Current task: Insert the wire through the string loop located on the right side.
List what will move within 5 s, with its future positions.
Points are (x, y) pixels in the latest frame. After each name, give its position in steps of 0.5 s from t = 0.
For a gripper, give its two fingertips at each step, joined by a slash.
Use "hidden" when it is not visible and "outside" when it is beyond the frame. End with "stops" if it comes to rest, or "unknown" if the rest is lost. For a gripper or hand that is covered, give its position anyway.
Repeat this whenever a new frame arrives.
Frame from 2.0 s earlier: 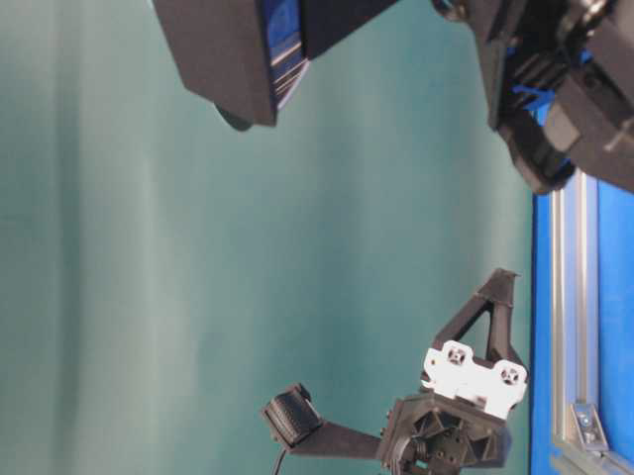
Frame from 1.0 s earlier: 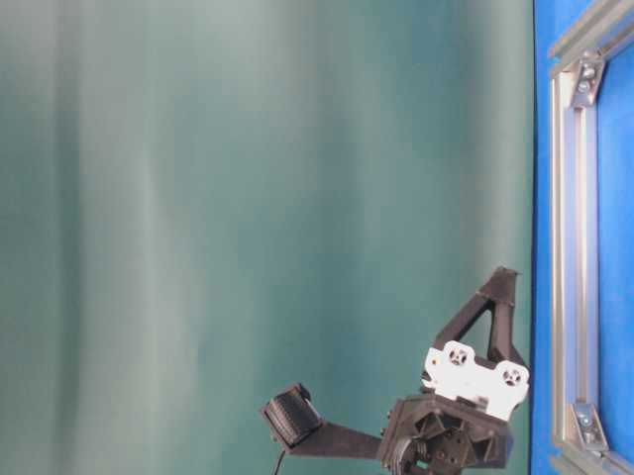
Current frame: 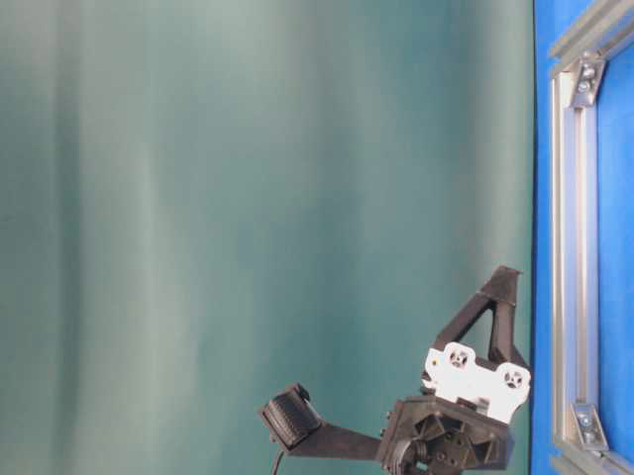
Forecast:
left gripper: (513, 269)/(510, 268) (515, 270)/(512, 269) (517, 272)/(514, 271) (517, 272)/(514, 271) (517, 272)/(514, 271) (517, 272)/(514, 271) (517, 272)/(514, 271) (518, 271)/(515, 270) (531, 264)/(527, 263) outside outside

